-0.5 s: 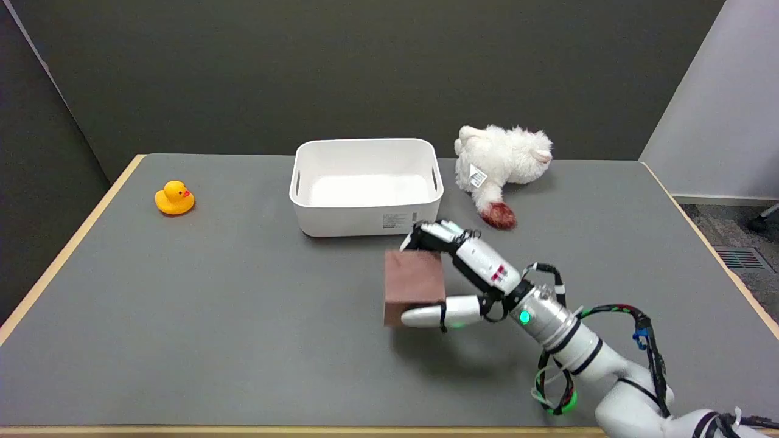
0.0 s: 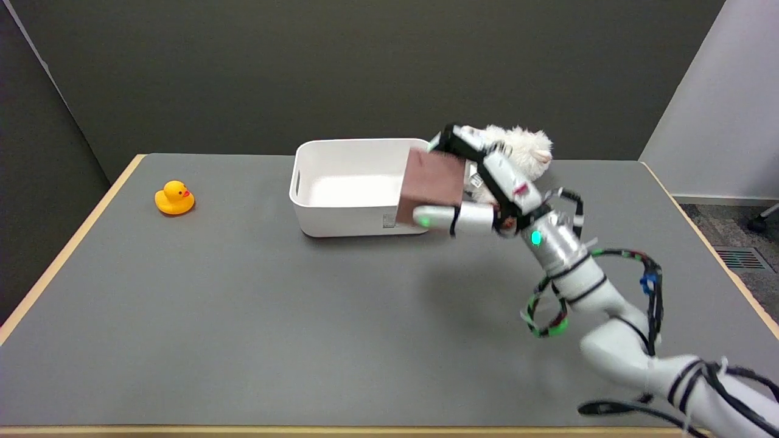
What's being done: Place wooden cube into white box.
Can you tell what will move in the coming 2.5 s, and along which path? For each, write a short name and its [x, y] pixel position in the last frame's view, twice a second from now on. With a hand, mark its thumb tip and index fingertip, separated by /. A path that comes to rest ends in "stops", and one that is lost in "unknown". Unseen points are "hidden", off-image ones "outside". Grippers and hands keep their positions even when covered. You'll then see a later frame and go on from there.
brown wooden cube: [431, 189] [409, 117] [371, 139] [393, 153] [415, 168] [432, 180]
white plastic box: [366, 187] [366, 187] [366, 187] [376, 182] [386, 177] [393, 173]
white robot hand: [415, 215]/[431, 147] [391, 134]/[410, 75] [353, 146]/[372, 105] [392, 140]/[411, 98] [430, 134]/[449, 92] [461, 129]/[480, 86]

